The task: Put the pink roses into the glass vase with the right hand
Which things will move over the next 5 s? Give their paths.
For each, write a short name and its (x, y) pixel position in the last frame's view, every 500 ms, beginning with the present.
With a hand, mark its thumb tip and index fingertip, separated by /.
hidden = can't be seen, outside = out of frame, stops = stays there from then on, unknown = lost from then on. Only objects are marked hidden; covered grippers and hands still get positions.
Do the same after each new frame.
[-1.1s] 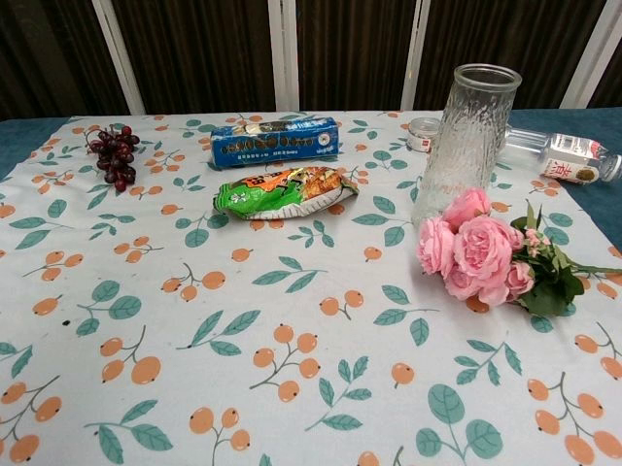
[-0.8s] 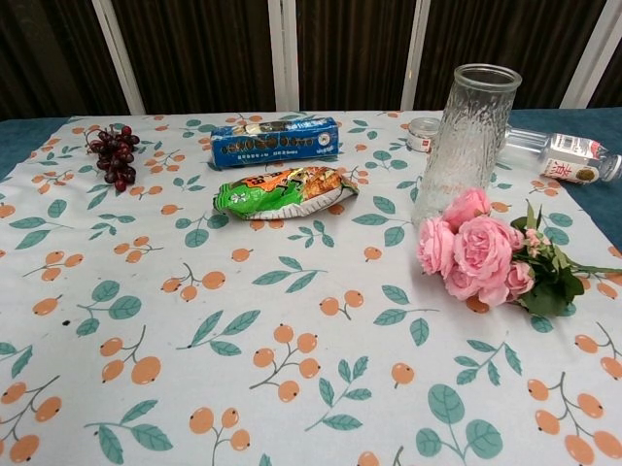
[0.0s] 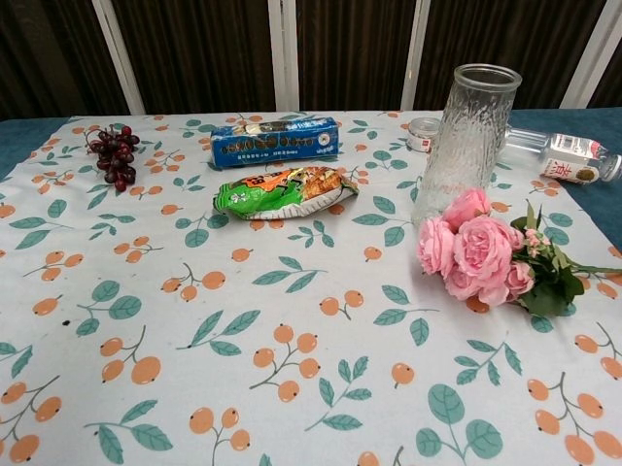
pink rose bouquet: (503, 256) (503, 256) (502, 251) (510, 244) (541, 168) (573, 64) hidden (505, 12) (502, 14) (513, 14) (515, 20)
right robot hand: outside (573, 295)/(514, 185) (511, 290)/(468, 194) (508, 272)/(488, 193) (539, 194)/(533, 137) (581, 99)/(573, 53) outside outside outside outside outside

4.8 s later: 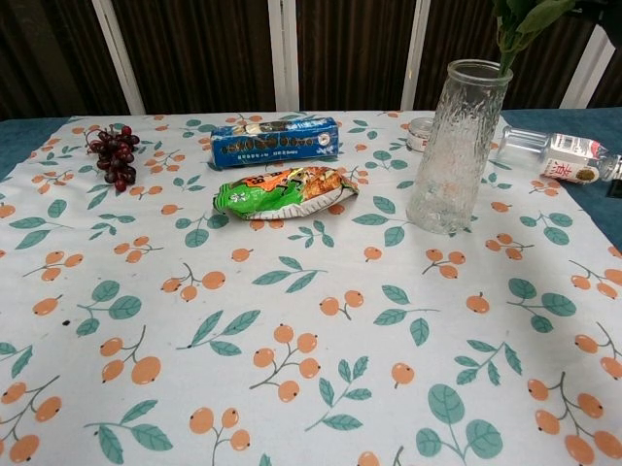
pink rose bouquet: (519, 17) (509, 24) (498, 31) (495, 36) (496, 40) (501, 42) (498, 41) (510, 39) stops
right robot hand: outside outside outside outside (478, 3)/(499, 3) (487, 7)/(509, 4) (480, 22)/(518, 7) (504, 36)/(547, 10) (532, 100)/(564, 35) (570, 136)/(575, 60) outside

